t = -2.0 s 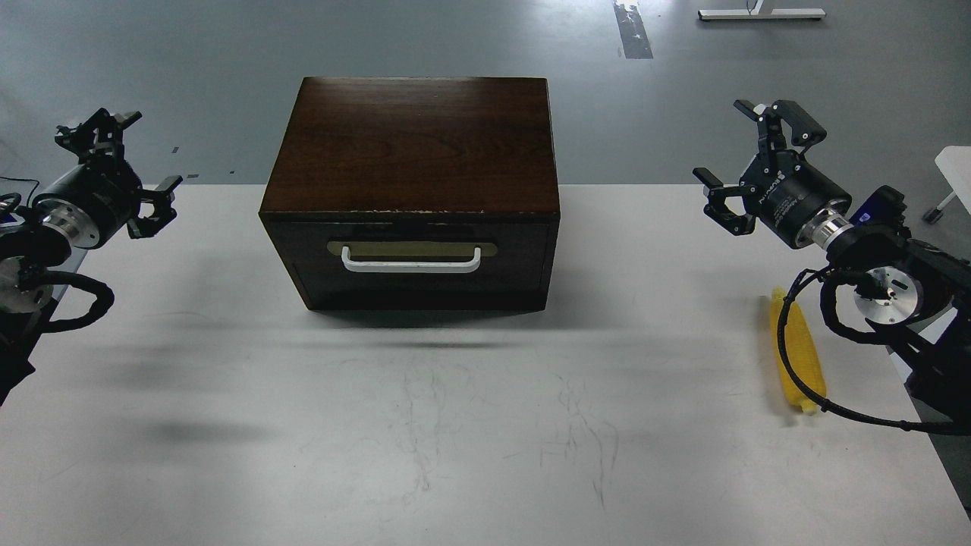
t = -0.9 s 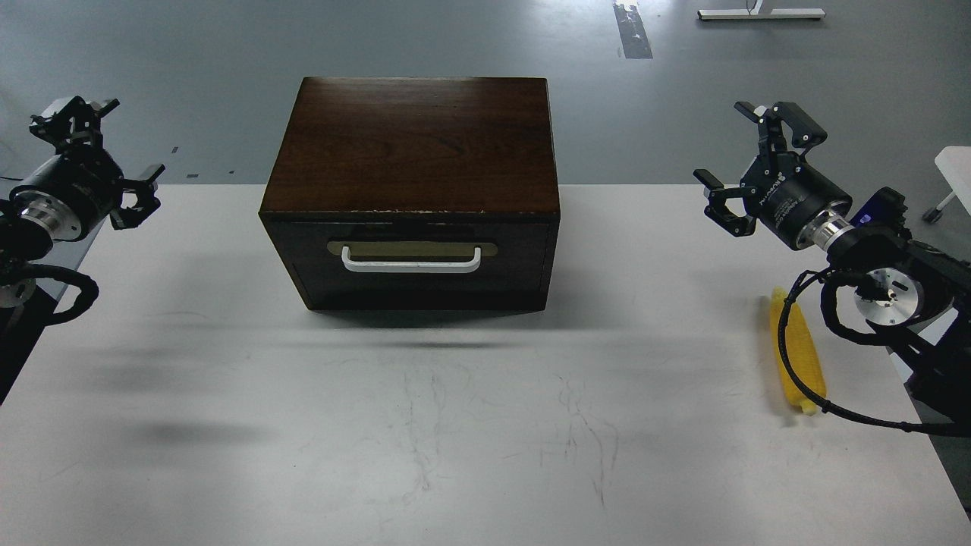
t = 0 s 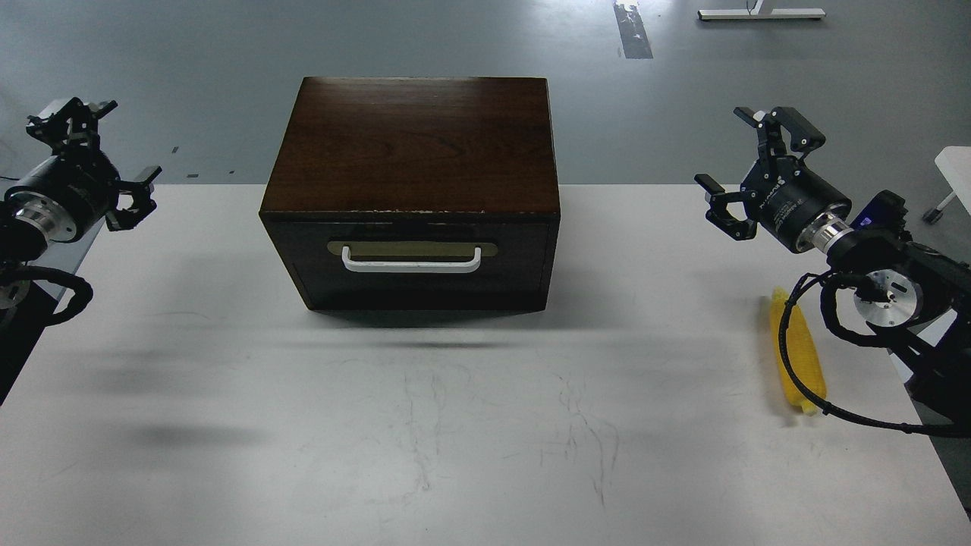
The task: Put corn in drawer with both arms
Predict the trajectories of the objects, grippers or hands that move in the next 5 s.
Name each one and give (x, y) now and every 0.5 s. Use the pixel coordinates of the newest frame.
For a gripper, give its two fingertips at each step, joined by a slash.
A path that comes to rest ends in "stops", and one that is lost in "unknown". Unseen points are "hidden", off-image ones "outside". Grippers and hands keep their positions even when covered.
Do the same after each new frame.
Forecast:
robot's left gripper: (100, 100)/(146, 160) (73, 56)/(128, 120) outside outside (419, 203)/(387, 126) (423, 290)/(407, 210) (435, 304)/(420, 229) (448, 303)/(432, 233) (443, 319)/(429, 251) (440, 323)/(426, 255) (436, 327)/(421, 261)
robot's right gripper: (740, 113)/(702, 174) (741, 119)/(705, 180) (744, 128)/(707, 188) (746, 141)/(710, 199) (748, 155)/(712, 213) (750, 164)/(715, 220) (754, 164)/(719, 220) (754, 166)/(719, 222) (759, 169)/(723, 224) stops

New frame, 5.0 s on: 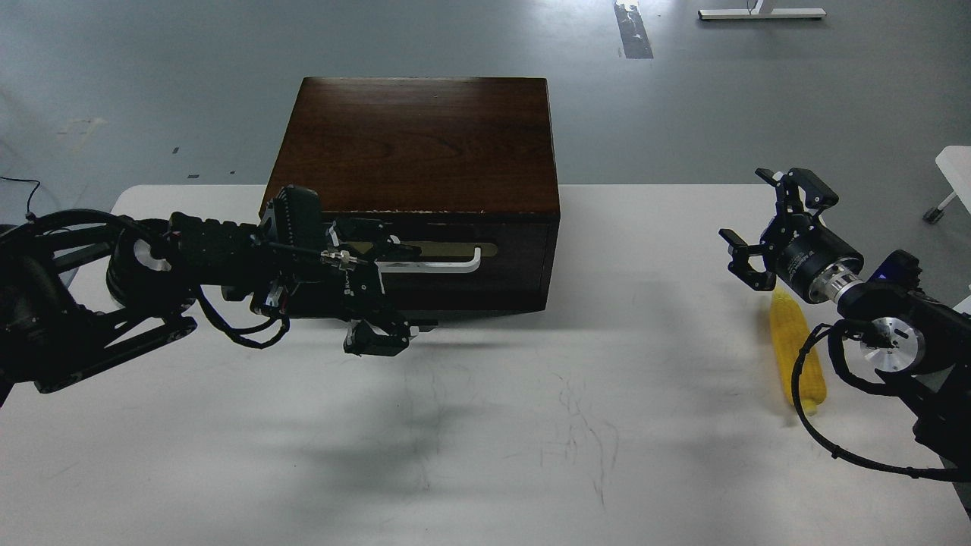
robot's left gripper: (436, 327)/(421, 261) (434, 313)/(414, 249) (430, 319)/(410, 256) (438, 320)/(418, 257) (447, 325)/(427, 261) (444, 322)/(424, 259) (446, 334)/(428, 270) (446, 345)/(431, 280) (445, 344)/(429, 279) (444, 347)/(428, 282) (442, 370)/(430, 304)
robot's right gripper: (762, 173)/(726, 228) (761, 174)/(726, 229) (761, 177)/(726, 232) (759, 182)/(724, 236) (759, 186)/(724, 240) (760, 186)/(725, 240) (760, 189)/(725, 243) (764, 192)/(729, 245) stops

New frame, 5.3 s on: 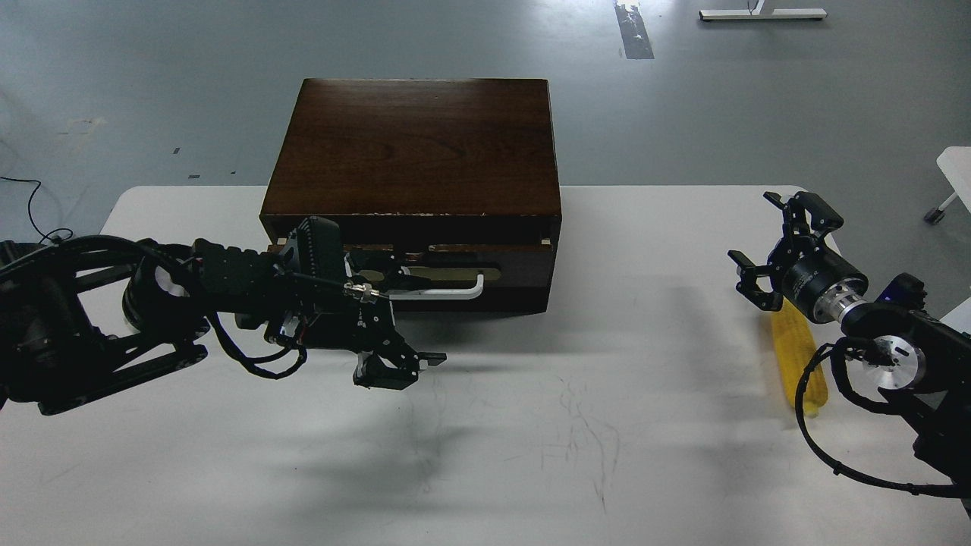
wooden drawer with white handle: (410, 261) (410, 268) (408, 275) (407, 279) (407, 283) (407, 288) (407, 291) stops
robot's left gripper: (444, 375)/(432, 308) (443, 387)/(433, 317) (433, 402)/(426, 330) (425, 411)/(418, 338) (431, 421)/(425, 347) (433, 432)/(428, 357) (429, 440)/(425, 363) (428, 444)/(424, 367) (421, 445)/(417, 367) (421, 449)/(416, 371) (420, 441)/(415, 363)

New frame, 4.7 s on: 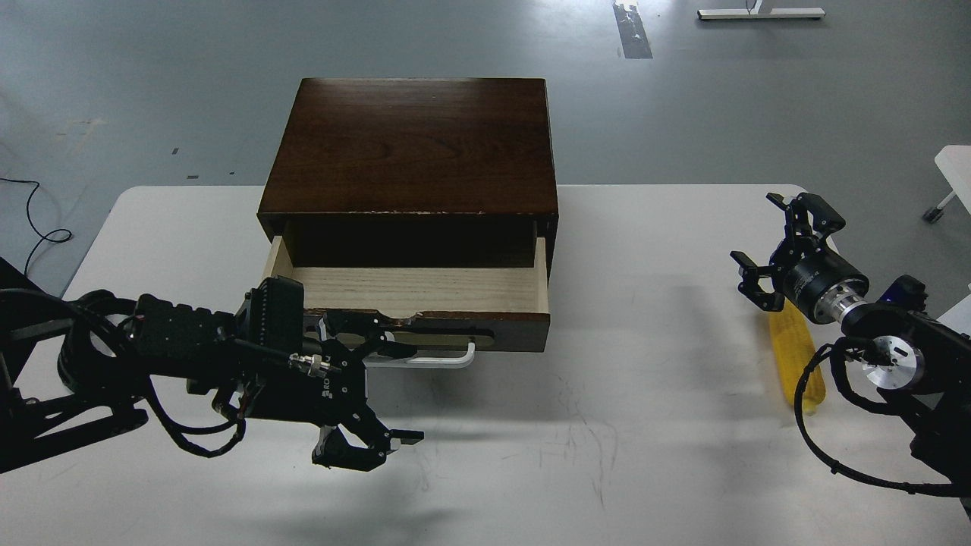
yellow corn cob: (798, 350) (798, 350) (798, 350) (798, 350) (798, 350) (798, 350) (798, 350) (798, 350) (798, 350) (795, 350) (780, 335)
robot's left gripper: (420, 446)/(415, 368) (421, 441)/(416, 363) (422, 441)/(417, 363) (433, 412)/(425, 333) (438, 409)/(433, 322) (438, 288)/(415, 201) outside/(185, 34) (164, 100)/(185, 163) (171, 103)/(191, 166) (165, 117)/(184, 179) (166, 119)/(184, 180)
robot's right gripper: (772, 198)/(737, 250) (773, 199)/(738, 252) (777, 200)/(742, 252) (777, 200)/(742, 253) (778, 200)/(743, 253) (775, 198)/(740, 250) (771, 184)/(735, 238) (808, 147)/(818, 198) (807, 298)/(858, 311) (775, 334)/(804, 340) (772, 347)/(781, 349)

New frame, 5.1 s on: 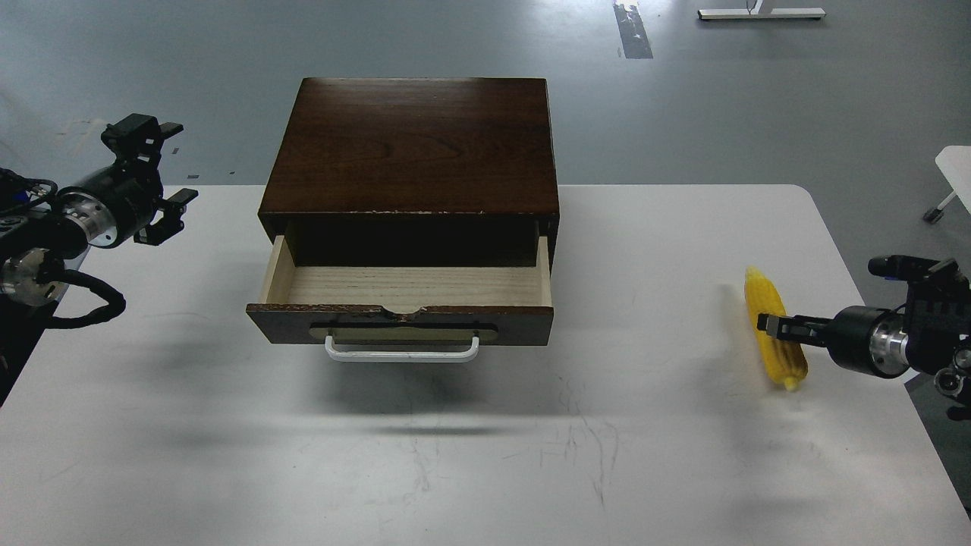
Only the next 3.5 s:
yellow corn cob: (775, 329) (708, 170) (505, 146) (454, 210) (462, 239) (454, 279) stops
robot's left gripper: (167, 121)/(185, 182) (166, 120)/(184, 182) (164, 119)/(182, 180) (156, 117)/(175, 178) (150, 115)/(169, 177) (137, 109)/(158, 171) (137, 106)/(160, 169) (152, 92)/(182, 156)
robot's right gripper: (768, 341)/(777, 342) (719, 133)/(728, 130) (515, 167)/(516, 156) (467, 218)/(467, 203) (479, 268)/(482, 209) (462, 263)/(467, 197) (426, 34)/(477, 8) (708, 58)/(694, 124)

